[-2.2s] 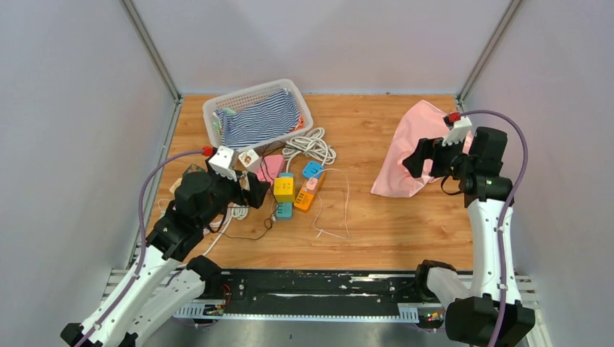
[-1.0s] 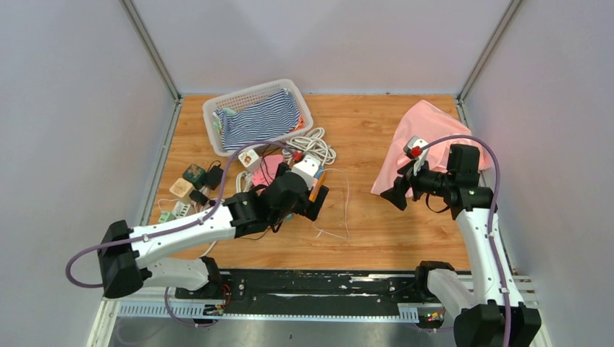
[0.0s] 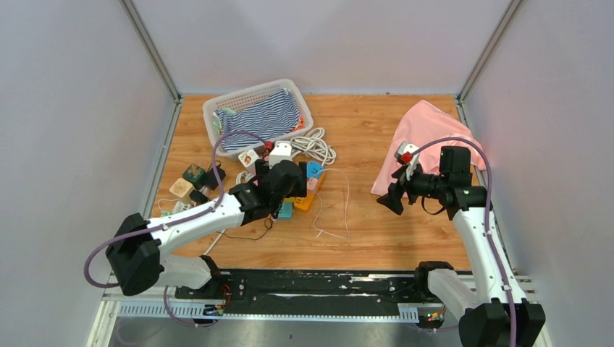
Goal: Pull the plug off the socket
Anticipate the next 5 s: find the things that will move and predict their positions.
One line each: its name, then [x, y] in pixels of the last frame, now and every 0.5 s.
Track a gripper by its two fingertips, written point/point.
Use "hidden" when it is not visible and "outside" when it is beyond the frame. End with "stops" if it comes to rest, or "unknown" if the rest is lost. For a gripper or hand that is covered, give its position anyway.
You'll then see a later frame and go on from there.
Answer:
yellow cube plug: [284, 189] [284, 189] hidden hidden hidden [281, 210] hidden [279, 211] stops
teal power strip: [285, 197] [285, 197] [285, 197] [283, 201] [280, 211] [279, 219] stops
robot's left gripper: [273, 178]/[301, 180] [272, 182]/[295, 183] [275, 187]/[293, 188] [274, 191]/[292, 192] [271, 205]/[288, 208] [271, 210]/[288, 214] [272, 211]/[291, 217] [266, 214]/[291, 224] [262, 229]/[285, 235] stops

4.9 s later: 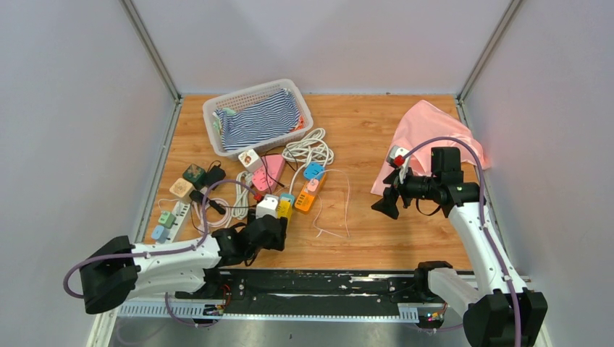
yellow cube plug: [279, 211] [278, 202] [280, 180] [296, 146] [324, 117] [341, 92] [339, 83] [335, 81] [346, 79] [386, 101] [407, 144]
teal power strip: [280, 218] [279, 210] [281, 191] [296, 160] [322, 134] [335, 110] [331, 102] [326, 101] [337, 100] [374, 122] [395, 162]
white coiled cord of teal strip: [310, 152] [310, 152] [311, 152] [316, 152] [319, 152] [323, 149] [336, 150] [340, 150] [344, 151] [376, 170] [382, 199]
white coiled cord of orange strip: [306, 143] [306, 143] [306, 143] [306, 143] hidden [311, 144] [316, 145] [320, 146] stops
robot's left gripper: [265, 229]/[285, 234] [267, 227]/[281, 230] [263, 199]/[277, 202] [278, 161]/[293, 164] [306, 129]/[319, 132] [328, 98]/[342, 101] [322, 67]/[335, 69] [307, 88]/[320, 91] [319, 65]/[331, 67] [368, 95]/[379, 99] [392, 141]/[404, 146]
robot's right gripper: [371, 206]/[382, 182] [371, 206]/[382, 182] [372, 206]/[382, 183] [372, 207]/[382, 184] [372, 207]/[382, 183] [375, 199]/[390, 178] [372, 196]/[387, 177] [368, 196]/[379, 177] [371, 194]/[384, 174] [413, 171]/[441, 163] [429, 167]/[460, 166]

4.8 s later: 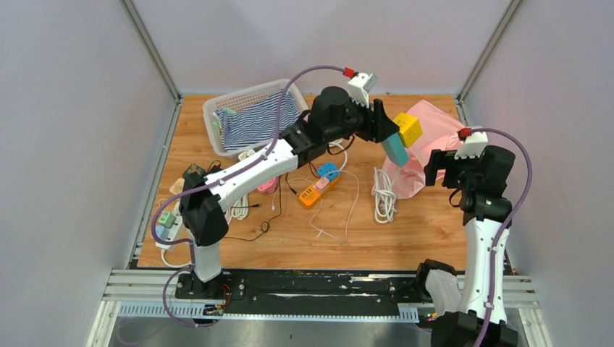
yellow cube plug: [407, 128] [404, 166] [380, 200] [373, 218] [367, 227] [365, 230] stops
teal power strip: [394, 148] [393, 182] [371, 214] [366, 231] [365, 235] stops
robot's left gripper: [387, 123]/[399, 128] [385, 165]/[397, 171] [359, 200]/[370, 208] [355, 219]/[365, 229] [346, 239]/[355, 250] [340, 231]/[357, 253] [338, 226]/[353, 252] [339, 235]/[347, 266] [336, 236]/[343, 266] [337, 237]/[345, 267] [340, 234]/[350, 260]
robot's right gripper: [426, 167]/[457, 165] [431, 166]/[463, 166] [429, 166]/[461, 166] [425, 166]/[456, 165] [423, 166]/[453, 164] [414, 169]/[442, 162] [399, 183]/[419, 167] [383, 221]/[389, 189] [372, 242]/[361, 213] [369, 242]/[356, 216] [368, 244]/[356, 220]

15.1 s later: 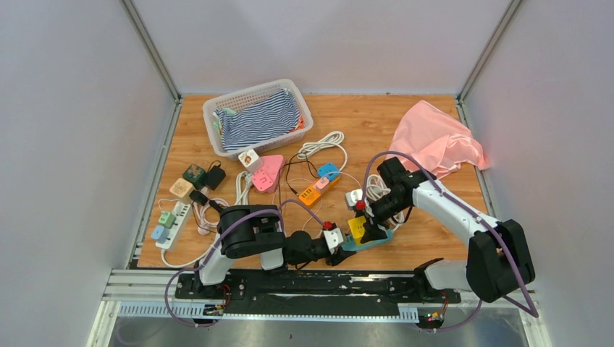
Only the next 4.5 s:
yellow cube plug: [361, 228] [364, 222] [371, 211] [370, 214] [366, 221] stops
robot's left gripper: [352, 239]/[357, 253] [352, 239]/[357, 252] [349, 236]/[357, 255] [342, 228]/[354, 254] [330, 223]/[341, 253] [335, 223]/[343, 245] [349, 230]/[356, 235] [356, 231]/[363, 231] [357, 231]/[361, 229] [354, 230]/[358, 228]
robot's right gripper: [360, 241]/[354, 224] [363, 235]/[358, 218] [369, 221]/[368, 204] [369, 221]/[367, 203] [365, 229]/[361, 210] [362, 238]/[355, 219] [362, 238]/[355, 220] [362, 239]/[355, 220] [361, 235]/[354, 216] [359, 235]/[352, 215]

